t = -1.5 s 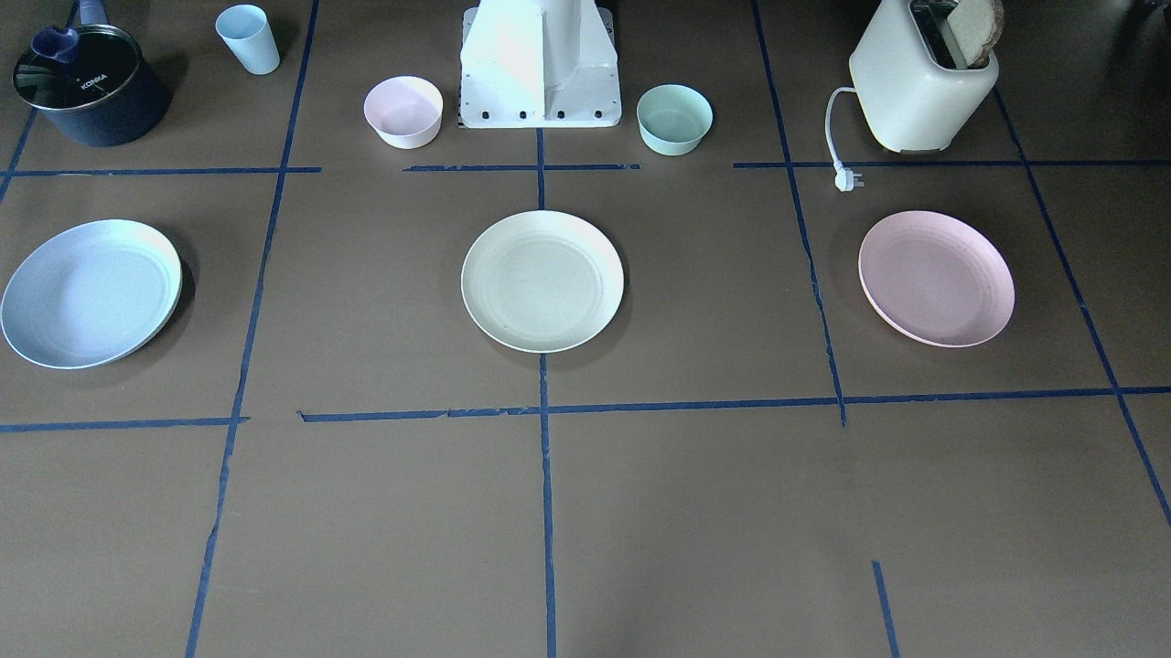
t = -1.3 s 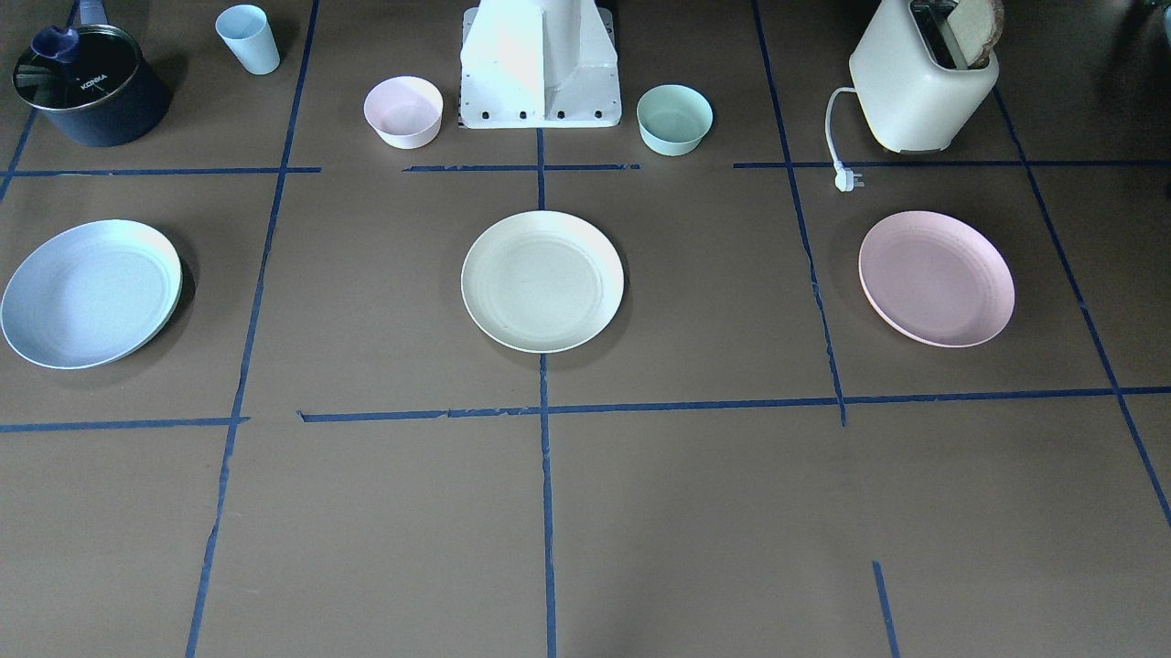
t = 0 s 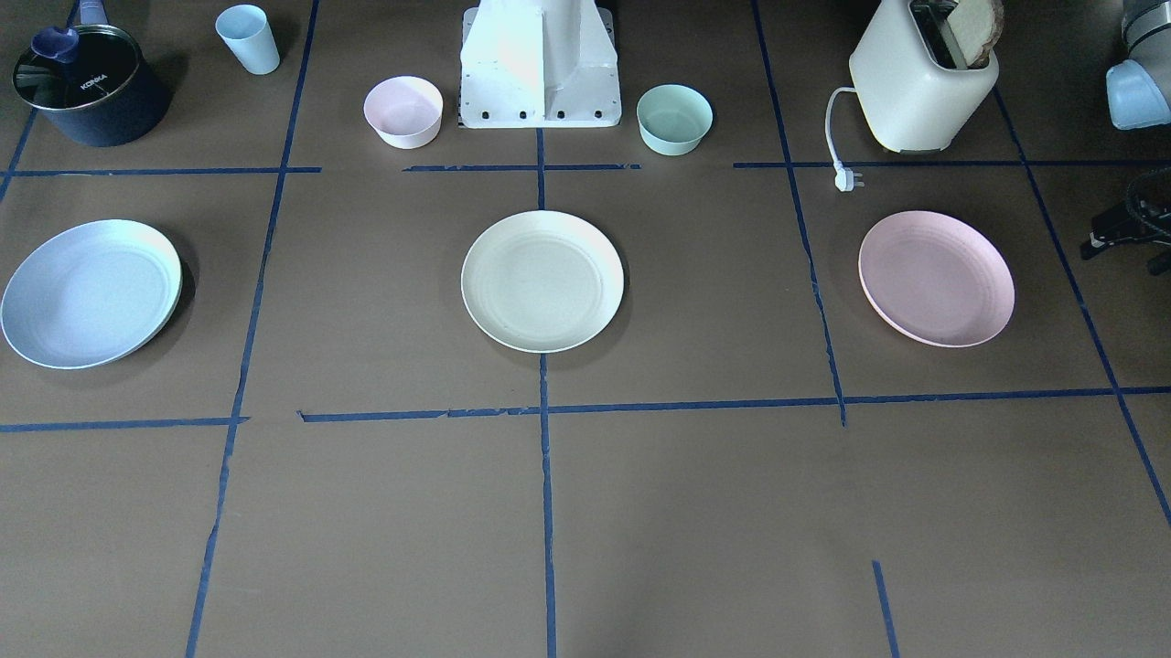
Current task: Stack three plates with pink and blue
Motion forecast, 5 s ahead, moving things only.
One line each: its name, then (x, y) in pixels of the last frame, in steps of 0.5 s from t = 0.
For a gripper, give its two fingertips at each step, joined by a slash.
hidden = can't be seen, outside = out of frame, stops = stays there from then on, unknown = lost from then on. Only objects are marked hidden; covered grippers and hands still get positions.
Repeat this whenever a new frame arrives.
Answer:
pink plate: (935, 278) (935, 278) (935, 278) (921, 277) (867, 286) (748, 313) (619, 294) (551, 277) (536, 278) stops
robot's left gripper: (1143, 271)/(1081, 257) (1089, 300)/(1033, 293) (1024, 297)/(976, 290) (989, 291)/(974, 289) (957, 287)/(954, 286) (849, 316)/(847, 316) (676, 290)/(673, 290) (618, 264)/(613, 264) (651, 275)/(616, 271) (851, 324)/(792, 308) (1132, 331)/(1060, 305)

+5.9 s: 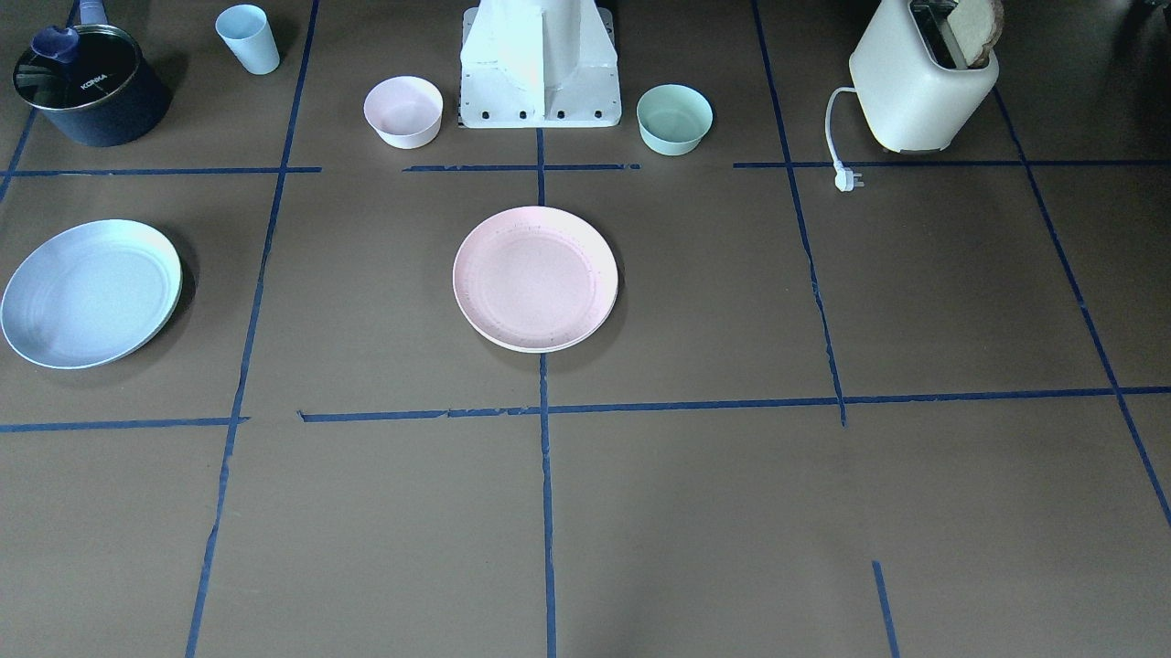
light blue plate: (91, 292) (91, 292) (91, 292) (149, 302) (225, 314) (301, 327) (459, 288) (533, 273) stops
robot's right gripper: outside (3, 284)/outside (25, 295)/outside (18, 296)/(10, 298) (46, 296)/(42, 297) (207, 324)/(205, 324) (410, 288)/(407, 289) (461, 258)/(458, 258) (465, 266)/(436, 268) (368, 309)/(301, 310) (83, 343)/outside

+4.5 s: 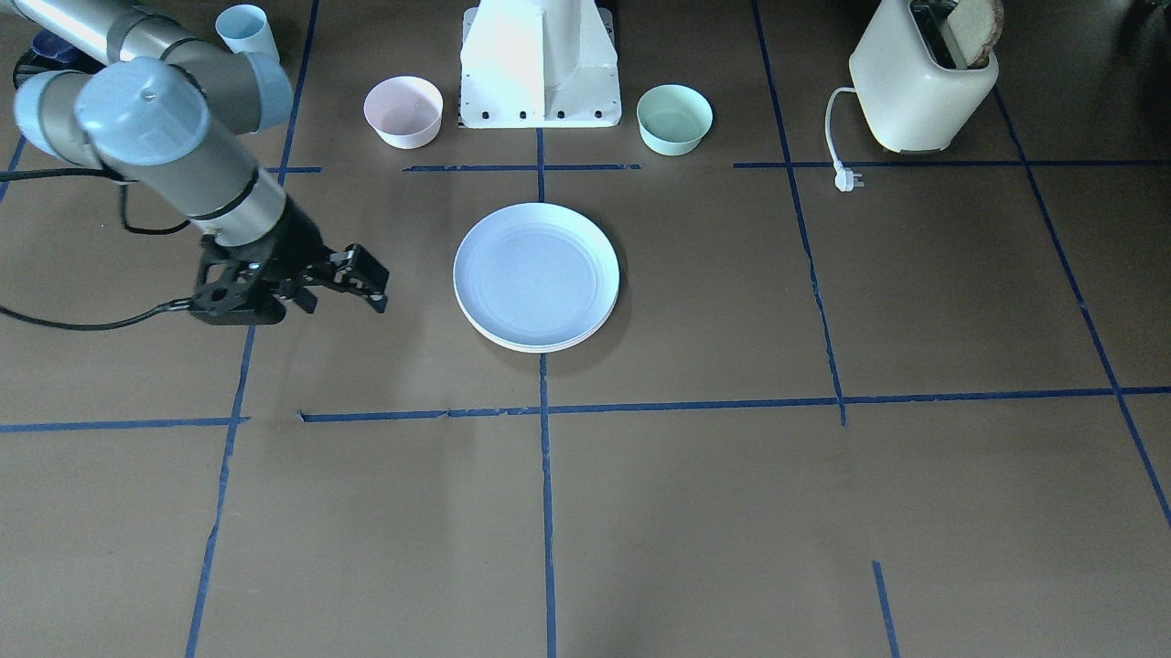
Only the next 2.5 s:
robot's right gripper: (377, 306)/(311, 307) (97, 344)/(6, 356) outside outside stops

